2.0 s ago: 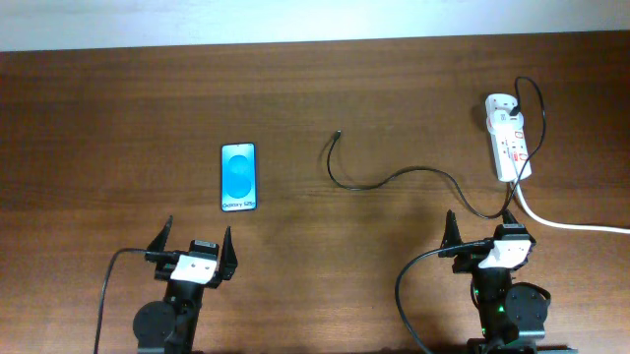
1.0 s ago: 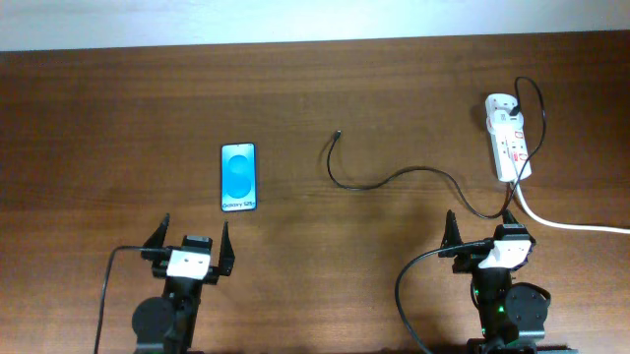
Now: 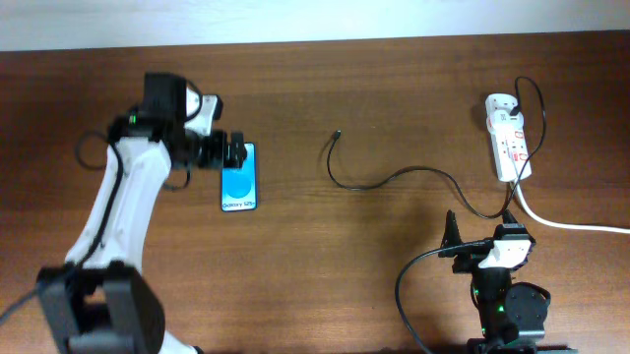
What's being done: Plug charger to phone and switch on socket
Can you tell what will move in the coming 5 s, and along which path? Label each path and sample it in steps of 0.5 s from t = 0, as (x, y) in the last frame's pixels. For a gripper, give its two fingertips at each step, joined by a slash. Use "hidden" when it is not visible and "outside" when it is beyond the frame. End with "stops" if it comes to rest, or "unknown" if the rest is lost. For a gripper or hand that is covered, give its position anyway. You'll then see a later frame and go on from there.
blue-screen smartphone: (238, 177) (238, 177) (238, 177) (238, 177) (238, 179) (237, 180) (238, 158) (256, 159) (275, 159) (278, 161) (281, 162)
robot's left gripper: (201, 159)/(245, 159) (213, 168)/(257, 166) (217, 177)/(259, 177) (219, 178)/(259, 176) (219, 176)/(257, 174) (222, 178)/(255, 177) (219, 154)/(252, 152) (240, 161)/(269, 143) (262, 171)/(282, 142) (295, 162)/(306, 126) (274, 173)/(287, 140)
robot's right gripper: (451, 212)/(503, 211) (451, 212)/(503, 211) (451, 212)/(503, 211) (451, 212)/(503, 211) (451, 212)/(503, 211) (451, 212)/(503, 211) (451, 212)/(503, 211) (451, 212)/(503, 211) (446, 211)/(493, 212) (424, 193)/(467, 196) (397, 139)/(426, 149)

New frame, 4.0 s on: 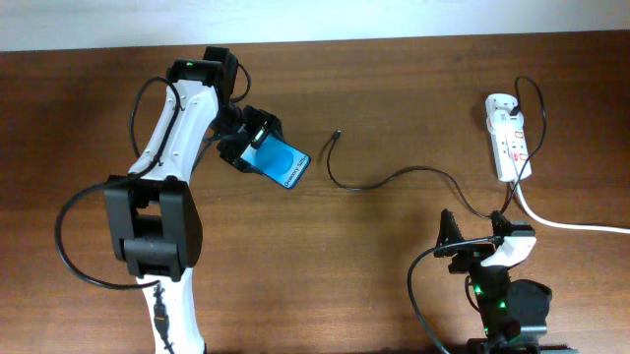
blue-screen smartphone: (275, 159) (278, 161) (281, 162) (285, 165) (290, 168) (294, 171) (301, 172) (333, 147) (352, 113) (362, 94) (362, 88)
robot's left gripper: (262, 171)/(282, 142) (295, 162)/(306, 126) (274, 173)/(287, 140) (276, 184)/(290, 153) (287, 187)/(303, 157) (287, 187)/(303, 157) (285, 191)/(305, 154) (276, 152)/(304, 118) (295, 115)/(310, 86) (328, 103)/(343, 70) (360, 81)/(365, 69)
robot's right gripper: (446, 211)/(493, 212) (424, 193)/(467, 196) (397, 139)/(426, 149) (304, 168)/(323, 172) (306, 169)/(315, 174) (310, 170)/(310, 171) (311, 172)/(311, 172) (362, 135)/(363, 135) (418, 105)/(418, 105) (367, 104)/(367, 104) (363, 96)/(363, 97)

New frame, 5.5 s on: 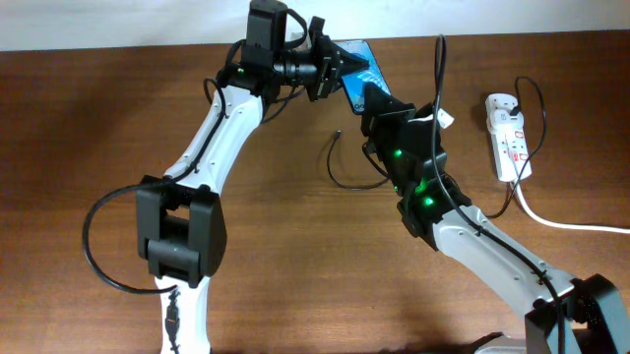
blue-screen smartphone: (362, 78) (351, 72) (313, 82) (266, 103) (265, 104) (268, 104) (277, 91) (289, 64) (302, 63) stops
black charging cable: (447, 174) (447, 174) (447, 174) (447, 174) (447, 174) (451, 173) (447, 170) (423, 168) stops
robot's left gripper: (366, 67)/(367, 63) (369, 67)/(369, 64) (295, 64)/(295, 63) (266, 95)/(267, 94) (264, 96)/(265, 95) (264, 98)/(265, 97) (282, 87)/(282, 86) (299, 52)/(299, 51) (305, 49)/(305, 48) (312, 51)/(312, 50) (311, 51)/(312, 50)
robot's right gripper: (367, 89)/(367, 89) (360, 88)/(359, 95) (358, 117)/(366, 128) (342, 126)/(354, 131) (333, 140)/(340, 144) (327, 142)/(327, 142) (388, 137)/(388, 137) (307, 150)/(307, 150) (298, 133)/(298, 133) (300, 132)/(300, 132) (306, 134)/(306, 134)

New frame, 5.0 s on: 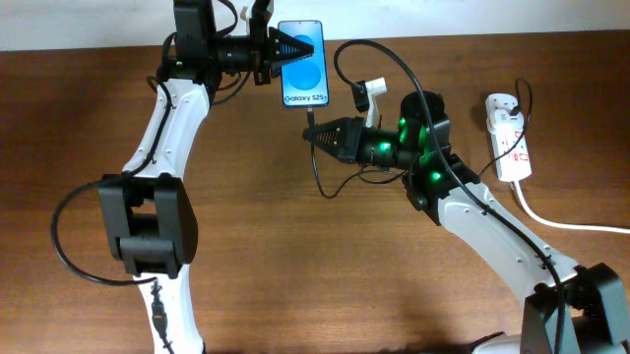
blue-screen smartphone: (303, 64) (307, 65) (308, 64) (306, 72) (286, 113) (279, 133) (277, 145) (275, 154) stops
black charging cable: (424, 166) (424, 166) (424, 166) (416, 177) (410, 192) stops
robot's left gripper: (311, 51)/(312, 50) (314, 51)/(314, 50) (317, 51)/(317, 50) (317, 54)/(317, 54) (300, 106)/(301, 106) (282, 139)/(283, 139) (274, 145)/(284, 142) (248, 150)/(267, 146) (193, 57)/(239, 51) stops
robot's right gripper: (306, 134)/(306, 134) (306, 133)/(306, 134) (307, 128)/(307, 128) (324, 125)/(329, 128) (369, 143)/(380, 149) (370, 142)/(387, 145) (367, 144)/(385, 146) (366, 144)/(386, 146) (512, 119)/(535, 133) (543, 132)/(573, 153) (525, 134)/(553, 154)

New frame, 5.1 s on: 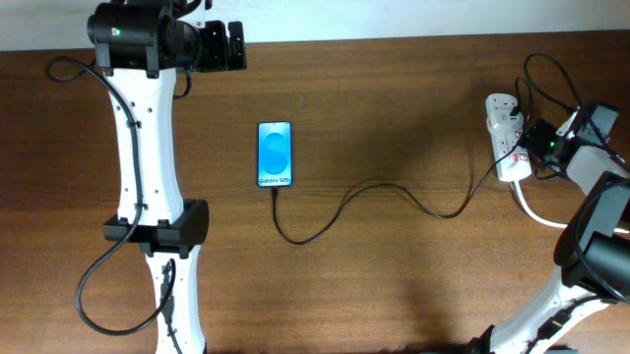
robot's left gripper: (190, 58)/(243, 52) (190, 58)/(243, 52) (190, 58)/(243, 52) (190, 58)/(243, 52) (190, 58)/(243, 52) (190, 58)/(243, 52) (190, 58)/(243, 52) (190, 58)/(243, 52) (184, 61)/(238, 55) (148, 138)/(207, 133) (154, 216)/(210, 216)
robot's right gripper: (525, 134)/(553, 154) (519, 130)/(547, 150) (519, 132)/(546, 152) (521, 137)/(556, 156) (473, 110)/(527, 108) (463, 123)/(519, 118) (442, 200)/(499, 187) (436, 216)/(487, 208) stops

